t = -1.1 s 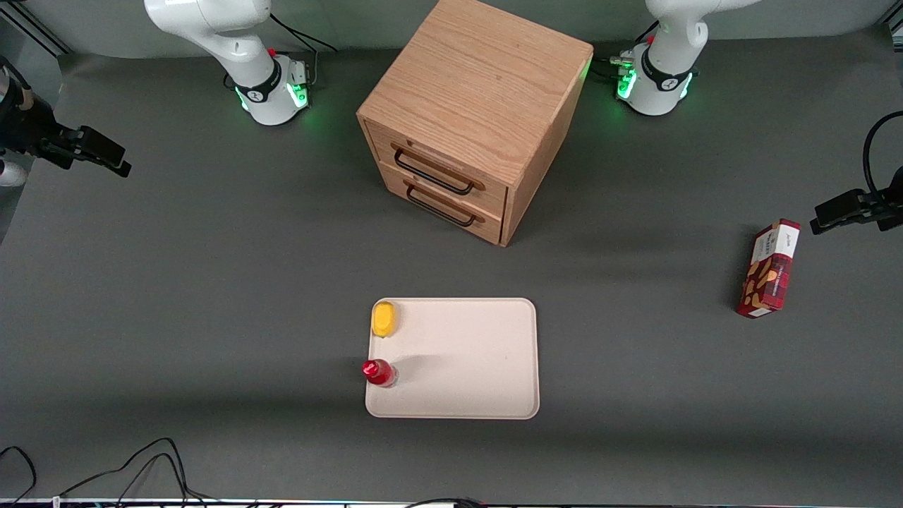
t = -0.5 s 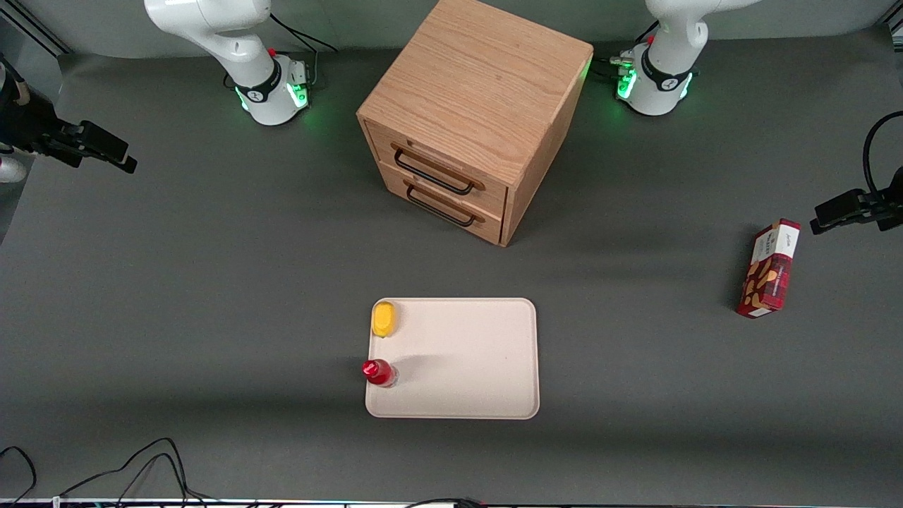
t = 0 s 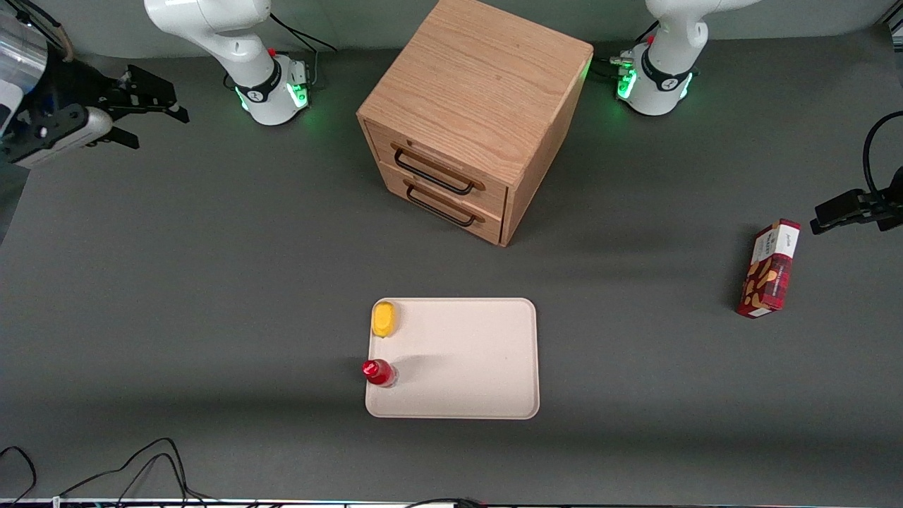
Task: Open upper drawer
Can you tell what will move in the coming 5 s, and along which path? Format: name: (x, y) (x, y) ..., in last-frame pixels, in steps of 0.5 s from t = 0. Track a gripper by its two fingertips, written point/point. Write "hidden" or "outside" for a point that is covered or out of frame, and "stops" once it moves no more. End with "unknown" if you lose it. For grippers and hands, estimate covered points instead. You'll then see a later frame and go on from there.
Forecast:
wooden upper drawer with black handle: (466, 120) (466, 120) (466, 120) (466, 120) (466, 120) (460, 129) (442, 158) (429, 178) (423, 188) (415, 202) (406, 216)
gripper: (143, 144)/(188, 119) (291, 182)/(312, 135) (386, 205)/(404, 164) (416, 206)/(434, 168) (416, 209)/(434, 171) (412, 222)/(431, 185) (394, 257)/(415, 223) (375, 274)/(397, 241) (369, 285)/(392, 251) (354, 300)/(379, 267) (335, 314)/(359, 279)

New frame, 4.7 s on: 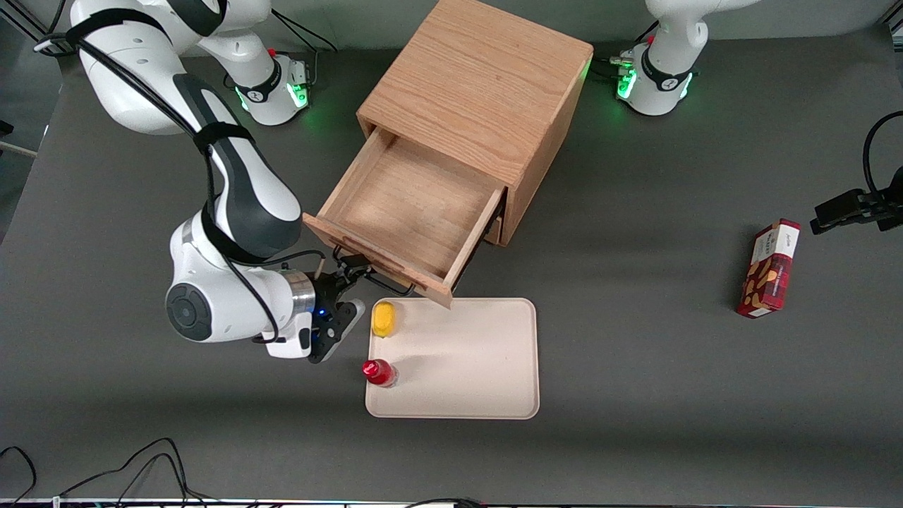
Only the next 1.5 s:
gripper: (347, 305)/(372, 272) (333, 316)/(357, 280) (324, 324)/(348, 288) (210, 276)/(252, 233)

